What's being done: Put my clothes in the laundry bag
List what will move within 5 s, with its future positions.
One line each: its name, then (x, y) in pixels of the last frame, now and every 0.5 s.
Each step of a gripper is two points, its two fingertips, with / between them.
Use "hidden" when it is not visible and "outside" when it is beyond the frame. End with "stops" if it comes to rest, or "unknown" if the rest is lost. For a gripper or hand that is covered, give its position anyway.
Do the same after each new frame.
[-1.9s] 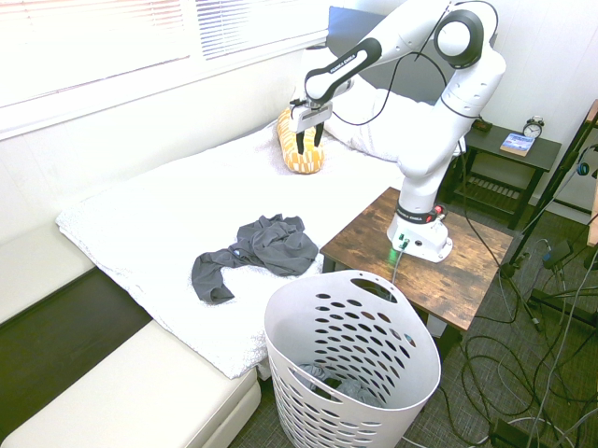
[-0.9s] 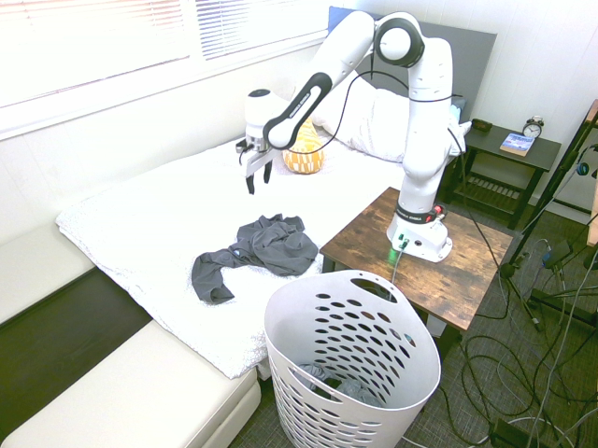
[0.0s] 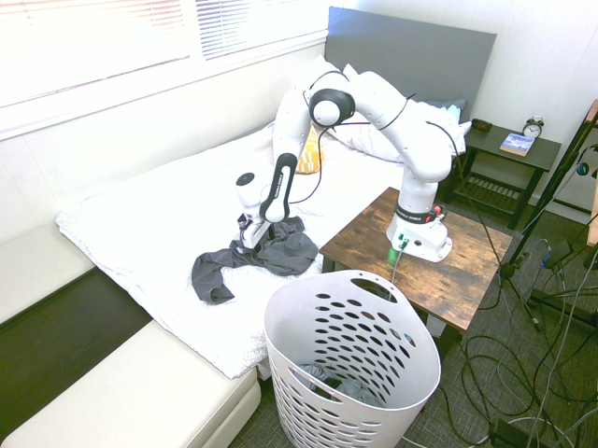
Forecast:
dark gray shirt: (259, 254) (259, 256) (259, 256) (259, 254) (259, 252) (280, 238) (302, 225) (324, 217) (352, 296) (357, 318) (332, 348)
robot gripper: (258, 256)/(271, 243) (261, 261)/(273, 249) (266, 258)/(270, 254) (266, 247)/(270, 244) (265, 237)/(269, 234) (289, 214)/(292, 211) (313, 191)/(316, 187) (339, 175)/(340, 172) (384, 268)/(383, 264) (390, 300)/(385, 288) (379, 305)/(374, 284)

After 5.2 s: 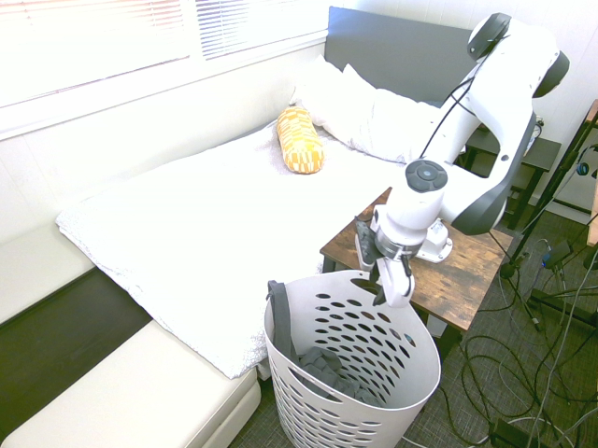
dark gray shirt: (319, 365) (319, 366) (319, 366) (319, 366) (319, 366) (319, 366) (319, 366) (318, 363) (319, 364) (324, 370) (329, 375)
robot gripper: (375, 305)/(370, 282) (305, 270)/(312, 249) (270, 268)/(283, 246) (257, 291)/(272, 271) (258, 301)/(273, 280) (267, 295)/(282, 278) (271, 293)/(282, 282) (273, 287)/(279, 281) (286, 285)/(291, 278) (310, 289)/(316, 277) (334, 293)/(341, 276)

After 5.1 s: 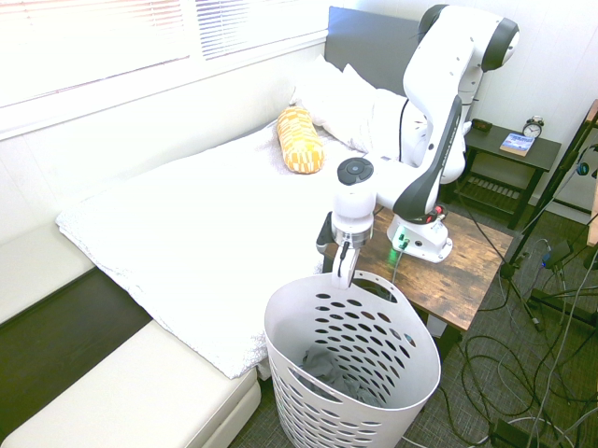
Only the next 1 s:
robot gripper: (337, 293)/(344, 275) (296, 225)/(308, 211) (260, 166)/(278, 155)

